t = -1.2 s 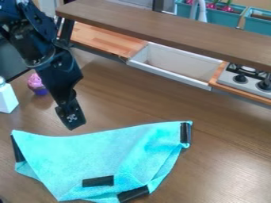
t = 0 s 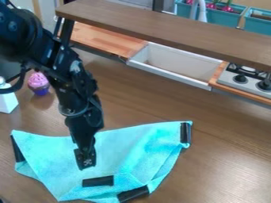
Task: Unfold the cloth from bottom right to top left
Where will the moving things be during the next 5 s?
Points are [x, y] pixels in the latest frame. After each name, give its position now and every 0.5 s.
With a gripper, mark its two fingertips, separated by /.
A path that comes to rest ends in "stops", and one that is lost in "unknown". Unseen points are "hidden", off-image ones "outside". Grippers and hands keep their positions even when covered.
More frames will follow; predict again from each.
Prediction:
turquoise cloth with black tape: [103, 159] [103, 159] [103, 159] [103, 159] [104, 158] [104, 155] [104, 146] [103, 138] [102, 133] [101, 132] [101, 137]
black robot gripper: [89, 167]/[85, 167] [90, 179]/[86, 176] [91, 190]/[86, 186] [93, 199]/[87, 193] [95, 176]/[89, 173] [95, 130]/[88, 131] [94, 102]/[86, 104] [92, 83]/[84, 87] [89, 74]/[82, 78] [86, 73]/[77, 75] [81, 83]/[67, 75]

